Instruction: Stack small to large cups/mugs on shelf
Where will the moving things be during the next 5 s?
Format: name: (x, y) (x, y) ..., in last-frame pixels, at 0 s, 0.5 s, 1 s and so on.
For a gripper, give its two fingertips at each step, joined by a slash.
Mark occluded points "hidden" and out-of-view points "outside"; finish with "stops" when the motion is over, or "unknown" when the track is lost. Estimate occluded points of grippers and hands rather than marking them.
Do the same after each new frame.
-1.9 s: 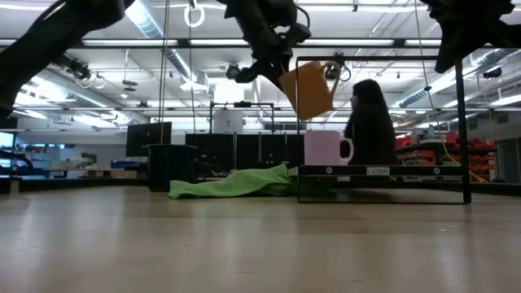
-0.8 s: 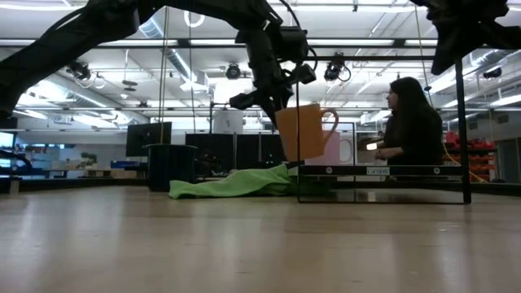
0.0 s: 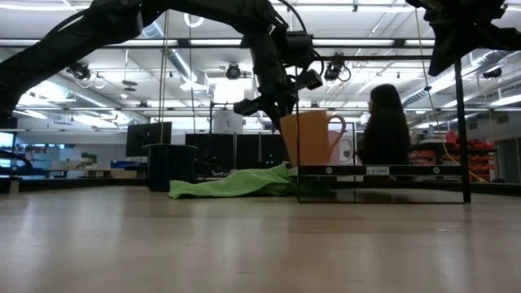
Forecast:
orange mug: (309, 139) (313, 139) (315, 141) (326, 141) stops
robot's left gripper: (284, 134)/(286, 134) (287, 135)/(290, 134) (289, 135)/(298, 131) (289, 115)/(300, 108) (243, 120)/(250, 117) (246, 116)/(249, 114) (249, 91)/(250, 90) (214, 42)/(215, 42) (219, 73)/(220, 72) (258, 108)/(259, 107) (276, 117)/(277, 116)
robot's right gripper: (433, 76)/(435, 76) (433, 76)/(434, 76) (433, 76)/(434, 76) (432, 75)/(434, 76) (415, 67)/(415, 67) (386, 83)/(386, 83) (379, 88)/(379, 88) (377, 87)/(377, 88) (369, 95)/(369, 95) (361, 113)/(361, 113) (358, 121)/(358, 121)

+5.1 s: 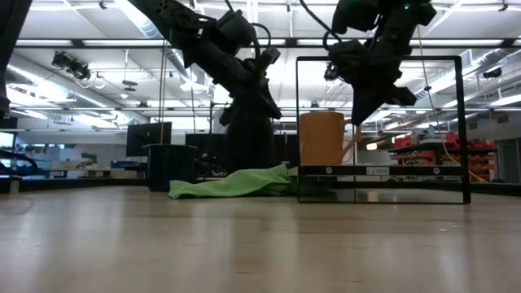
orange mug: (326, 141) (326, 141) (326, 141) (326, 141) (326, 141) (328, 141) (331, 141) (334, 141) (335, 141) stops
robot's left gripper: (279, 117)/(280, 117) (281, 124)/(281, 124) (283, 122)/(284, 122) (283, 135)/(284, 134) (295, 134)/(295, 134) (298, 132)/(299, 131) (301, 129)/(301, 128) (304, 133)/(305, 132) (305, 131)/(306, 130) (307, 128)/(308, 127) (308, 127)/(309, 126)
robot's right gripper: (357, 124)/(357, 124) (356, 126)/(356, 126) (355, 127)/(355, 127) (354, 112)/(354, 112) (379, 109)/(379, 109) (376, 115)/(377, 115) (374, 115)/(374, 115) stops

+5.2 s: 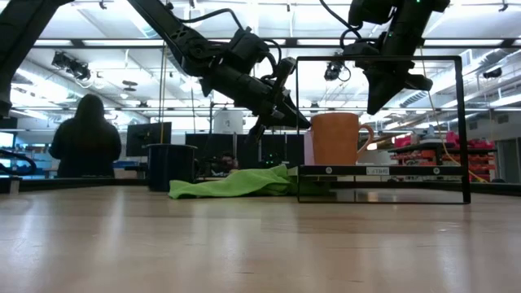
robot's left gripper: (309, 126)/(309, 125) (307, 127)/(308, 124) (285, 92)/(286, 89) (229, 94)/(230, 93) (192, 108)/(193, 107) (175, 106)/(177, 105) (144, 112)/(146, 111) (133, 111)/(136, 111) (146, 114)/(148, 114) (143, 120)/(148, 120) (146, 132)/(155, 132)
robot's right gripper: (372, 114)/(372, 114) (372, 114)/(372, 114) (375, 98)/(375, 99) (395, 93)/(396, 94) (434, 91)/(435, 91) (455, 89)/(456, 89) (480, 116)/(480, 116) (478, 116)/(479, 116) (478, 116)/(478, 116) (476, 116)/(477, 116) (473, 115)/(474, 115)

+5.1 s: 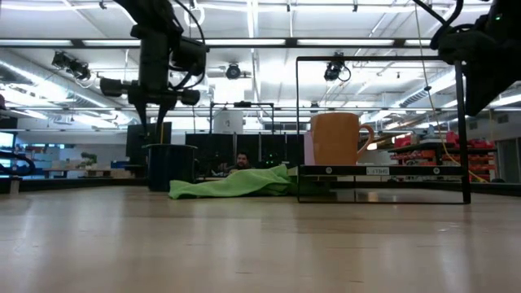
dark blue enamel mug: (171, 168) (171, 168) (171, 168) (177, 168) (181, 168) (185, 165) (190, 160) (194, 154) (206, 124) (240, 72) (263, 42)
robot's left gripper: (145, 133)/(156, 134) (143, 138)/(156, 139) (143, 149)/(156, 151) (149, 154)/(159, 155) (155, 155)/(158, 156) (160, 156)/(163, 156) (169, 153)/(172, 153) (174, 140)/(176, 140) (183, 116)/(185, 115) (217, 69)/(218, 67) (237, 42)/(238, 40)
robot's right gripper: (472, 115)/(473, 115) (470, 114)/(470, 115) (467, 113)/(468, 114) (465, 113)/(466, 113) (464, 112)/(465, 113) (463, 112)/(464, 113) (462, 112)/(463, 112) stops

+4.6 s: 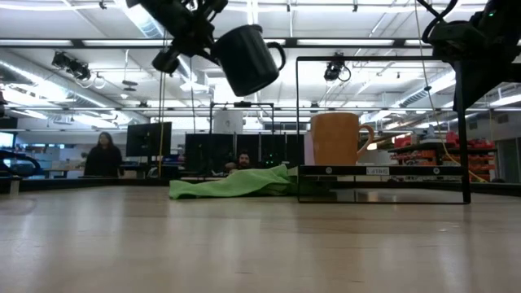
dark blue enamel mug: (247, 60) (266, 37) (285, 59) (306, 79) (316, 94) (324, 108) (326, 118) (326, 128) (324, 129) stops
robot's left gripper: (220, 64)/(222, 62) (239, 38)/(240, 36) (257, 64)/(259, 62) (275, 76)/(276, 74) (290, 97)/(292, 95) (291, 103)/(293, 101) (292, 116)/(294, 115) (292, 120)/(294, 119) (291, 120)/(293, 119) stops

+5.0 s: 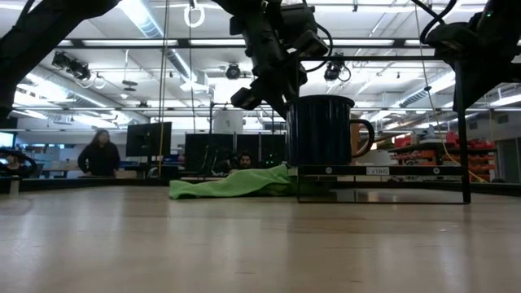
dark blue enamel mug: (324, 133) (324, 133) (325, 133) (325, 133) (325, 133) (325, 133) (325, 133) (325, 133) (330, 132) (350, 132) (376, 131)
robot's left gripper: (287, 121)/(294, 117) (287, 111)/(295, 105) (244, 99)/(249, 96) (171, 108)/(171, 108) (206, 111)/(206, 111) (243, 120)/(243, 120) (257, 127)/(258, 125) (271, 132)/(271, 131) (289, 117)/(289, 117) (305, 133)/(305, 132) (328, 133)/(328, 133)

